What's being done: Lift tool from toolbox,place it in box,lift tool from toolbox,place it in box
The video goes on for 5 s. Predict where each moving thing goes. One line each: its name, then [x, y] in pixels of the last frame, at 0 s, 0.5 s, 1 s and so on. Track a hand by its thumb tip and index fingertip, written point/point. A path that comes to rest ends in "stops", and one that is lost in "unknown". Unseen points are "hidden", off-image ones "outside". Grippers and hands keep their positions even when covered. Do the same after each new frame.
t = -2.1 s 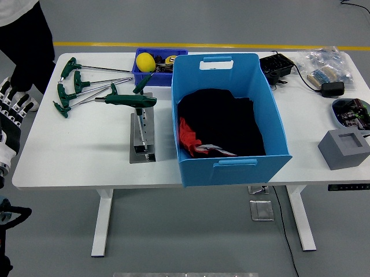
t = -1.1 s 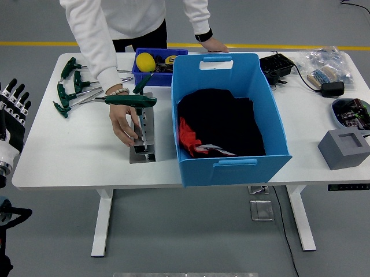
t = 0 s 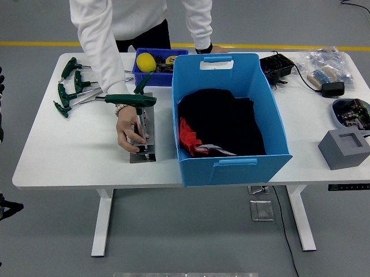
large green T-handle hex key: [135, 111] [133, 111] [134, 111] [134, 111] [133, 111] [131, 112] [129, 112] [128, 112] [126, 109] [126, 103] [124, 92]
small green T-handle hex key: [143, 88] [142, 89] [143, 89] [143, 88] [142, 88] [140, 89] [138, 89] stops
white and black robot hand: outside [101, 91]/[76, 44] [135, 115]/[125, 66] [150, 122]/[142, 82] [153, 124]/[140, 92] [152, 123]/[135, 93] [150, 122]/[132, 94] [150, 120]/[132, 94] [147, 114]/[130, 91] [142, 102]/[129, 84] [137, 91]/[125, 70]
human hand on the left: [149, 137]/[145, 143] [148, 137]/[144, 143] [148, 137]/[145, 143] [148, 137]/[145, 143] [148, 137]/[144, 143] [148, 137]/[143, 143] [149, 132]/[138, 145] [152, 124]/[131, 148] [150, 124]/[131, 148] [149, 123]/[128, 144] [147, 124]/[126, 144]

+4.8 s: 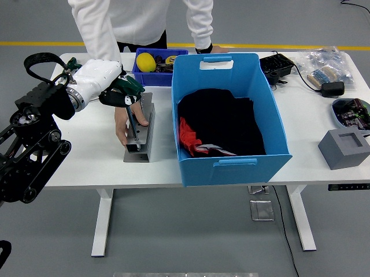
large green T-handle hex key: [124, 97] [123, 84] [129, 62] [178, 69] [212, 89] [231, 120] [205, 142] [198, 146] stops
white and black robot hand: [139, 97]/[125, 78] [134, 82]/[123, 59] [140, 62]/[129, 35] [190, 69]/[182, 38] [224, 89]/[219, 59] [239, 124]/[245, 95] [256, 121]/[261, 96] [235, 108]/[238, 85] [198, 107]/[198, 85] [172, 108]/[169, 88] [161, 106]/[157, 88]
human hand on the left: [147, 124]/[126, 144] [147, 124]/[125, 144] [127, 111]/[127, 122] [140, 107]/[137, 112] [146, 105]/[142, 108] [146, 104]/[141, 108] [146, 104]/[141, 109] [147, 104]/[142, 109] [149, 100]/[141, 109] [150, 96]/[140, 109] [151, 96]/[140, 109]

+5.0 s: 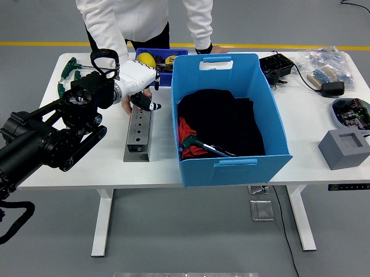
white and black robot hand: [161, 106]/[157, 88] [163, 98]/[157, 78] [132, 61]/[117, 50] [110, 77]/[108, 81] [106, 90]/[116, 101] [112, 92]/[133, 104] [120, 80]/[139, 97] [120, 79]/[140, 97] [121, 78]/[141, 97] [119, 72]/[141, 93] [120, 71]/[143, 92]

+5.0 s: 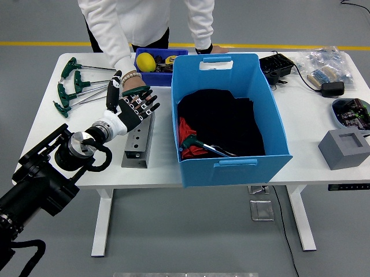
small green T-handle hex key: [138, 95] [140, 91] [140, 74] [162, 53] [210, 83] [220, 98] [230, 130] [237, 150] stops
white and black robot hand: [120, 71]/[143, 92] [121, 66]/[146, 87] [118, 48]/[145, 68] [134, 16]/[168, 33] [204, 49]/[223, 70] [234, 74]/[231, 92] [234, 97]/[219, 93] [249, 92]/[236, 76] [227, 56]/[216, 34] [167, 36]/[155, 10] [111, 53]/[92, 24]
human hand on the left: [151, 102]/[140, 114] [123, 78]/[109, 94] [57, 21]/[49, 24] outside outside outside outside outside outside outside outside
human hand on the right: [210, 53]/[226, 53] [210, 53]/[226, 53] [208, 51]/[224, 53] [175, 32]/[180, 36] [83, 33]/[92, 36] outside outside outside outside outside outside

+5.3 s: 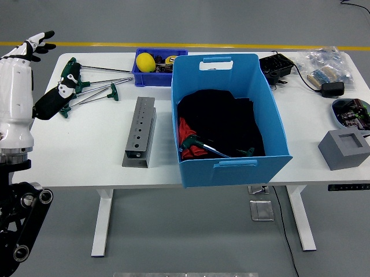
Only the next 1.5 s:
white and black robot hand: [77, 63]/[54, 33] [79, 74]/[60, 45] [79, 74]/[44, 32] [63, 70]/[20, 31]

